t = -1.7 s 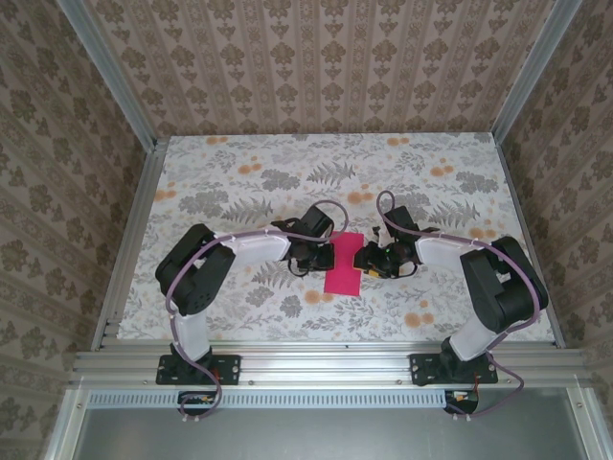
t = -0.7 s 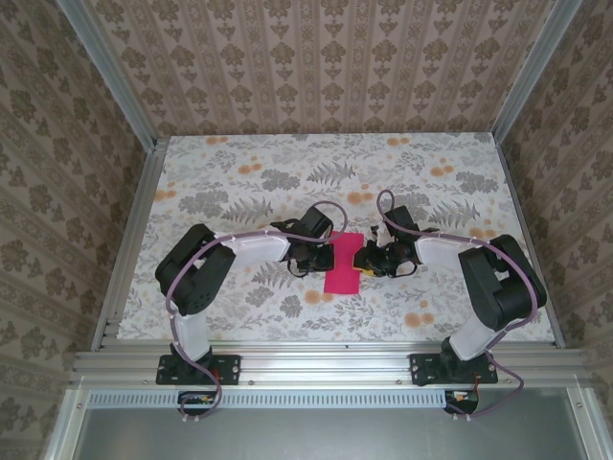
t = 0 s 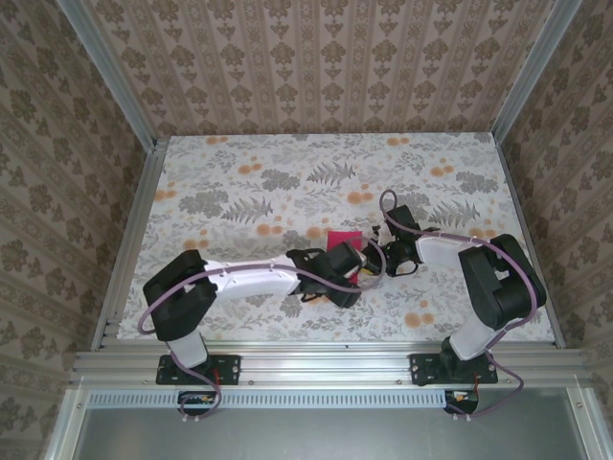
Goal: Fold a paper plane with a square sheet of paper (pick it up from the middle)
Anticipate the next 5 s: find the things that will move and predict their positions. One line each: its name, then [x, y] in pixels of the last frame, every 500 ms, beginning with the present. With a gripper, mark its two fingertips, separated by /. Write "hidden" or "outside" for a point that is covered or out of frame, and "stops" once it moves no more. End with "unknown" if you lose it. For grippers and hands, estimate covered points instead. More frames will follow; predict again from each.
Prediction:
robot's left gripper: [335, 281]/[351, 293] [339, 279]/[355, 296] [343, 281]/[345, 283] [339, 280]/[339, 280] [342, 280]/[342, 280] [342, 278]/[342, 278] [337, 273]/[338, 273] stops
robot's right gripper: [355, 267]/[356, 267] [354, 266]/[355, 267] [354, 265]/[355, 266] [359, 262]/[364, 266] [350, 242]/[352, 242] [346, 252]/[347, 253] stops

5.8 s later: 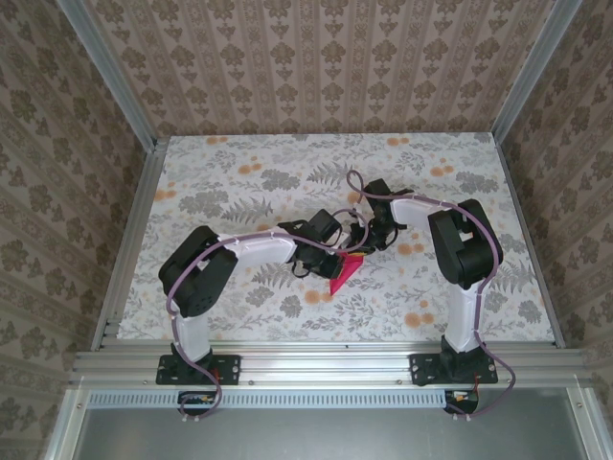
robot's right gripper: [347, 254]/[349, 254] [347, 254]/[349, 254] [347, 254]/[349, 254] [347, 254]/[349, 255] [354, 242]/[358, 244] [350, 261]/[350, 262] [348, 241]/[350, 242] [352, 248]/[353, 248] [351, 247]/[353, 247] [351, 258]/[352, 258] [345, 266]/[346, 266]

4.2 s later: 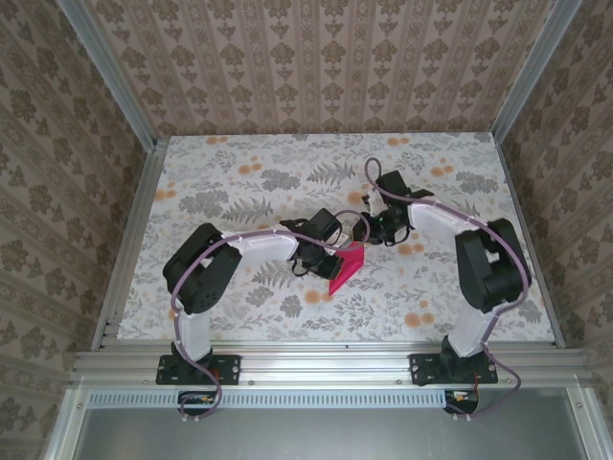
robot's right gripper: [354, 240]/[356, 241] [346, 264]/[346, 265] [345, 267]/[346, 268] [345, 270]/[346, 271] [350, 261]/[351, 261] [352, 265]/[352, 265] [355, 262]/[356, 262] [358, 260]/[358, 260] [358, 257]/[359, 257] [341, 275]/[341, 275] [340, 277]/[340, 277]

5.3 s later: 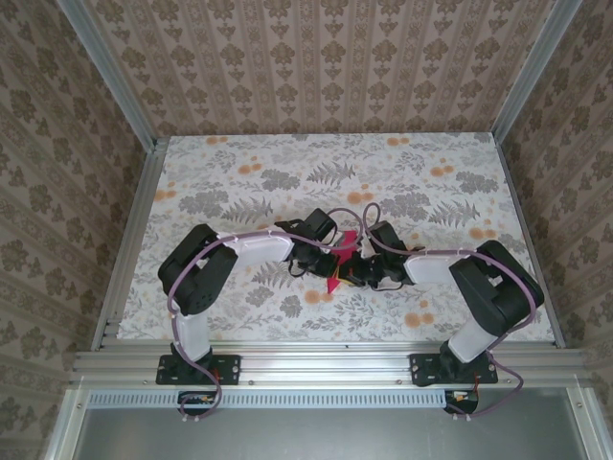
robot's left gripper: [330, 271]/[330, 272] [329, 271]/[329, 271] [329, 271]/[329, 271] [329, 271]/[329, 271] [329, 271]/[329, 271] [329, 271]/[329, 271] [316, 258]/[325, 261] [325, 257]/[325, 257] [324, 268]/[324, 268] stops
robot's right gripper: [337, 277]/[337, 277] [337, 281]/[337, 281] [333, 286]/[333, 286] [332, 286]/[332, 286] [329, 290]/[329, 290] [326, 290]/[326, 290] [345, 262]/[346, 262] [336, 257]/[336, 257] [337, 260]/[337, 260] [339, 261]/[340, 261] [341, 265]/[341, 265]

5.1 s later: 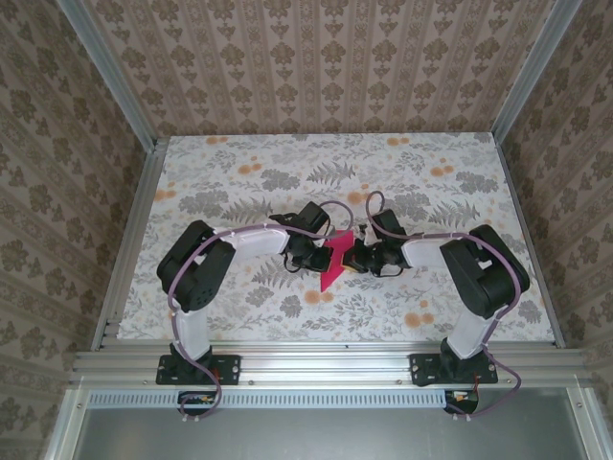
robot's right gripper: [342, 264]/[342, 264] [347, 259]/[347, 259] [358, 254]/[358, 254] [333, 272]/[333, 272] [334, 276]/[334, 276] [325, 284]/[325, 285] [321, 290]/[321, 290] [357, 253]/[359, 255] [364, 263]/[371, 267] [352, 255]/[359, 260] [347, 255]/[355, 260]

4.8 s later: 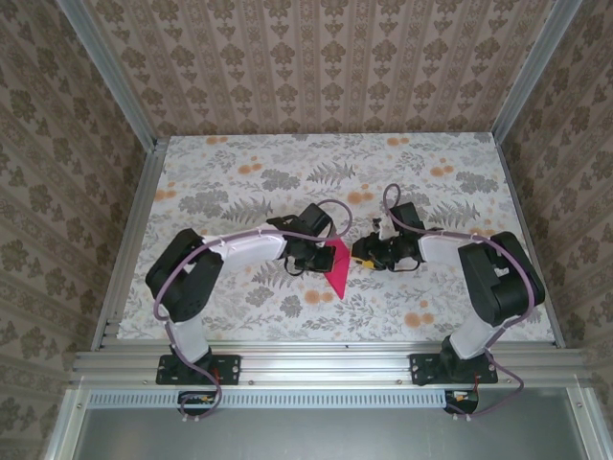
pink paper sheet: [334, 262] [334, 262] [334, 262] [334, 262] [343, 261] [347, 261] [348, 260] [350, 260] [350, 259] [350, 259] [337, 257]
robot's left gripper: [328, 268]/[328, 268] [324, 275]/[324, 275] [323, 275]/[324, 275] [323, 275]/[324, 275] [326, 265]/[334, 267] [333, 282]/[345, 288] [331, 281]/[340, 286] [331, 281]/[336, 284] [330, 280]/[335, 283] [332, 281]/[333, 281] [324, 281]/[325, 282]
robot's right gripper: [350, 256]/[357, 261] [344, 255]/[351, 260] [339, 255]/[345, 259] [341, 260]/[342, 261] [352, 264]/[352, 264] [352, 267]/[352, 267] [352, 265]/[352, 265] [352, 264]/[352, 265] [352, 262]/[352, 263] [351, 263]/[352, 264] [350, 260]/[357, 266]

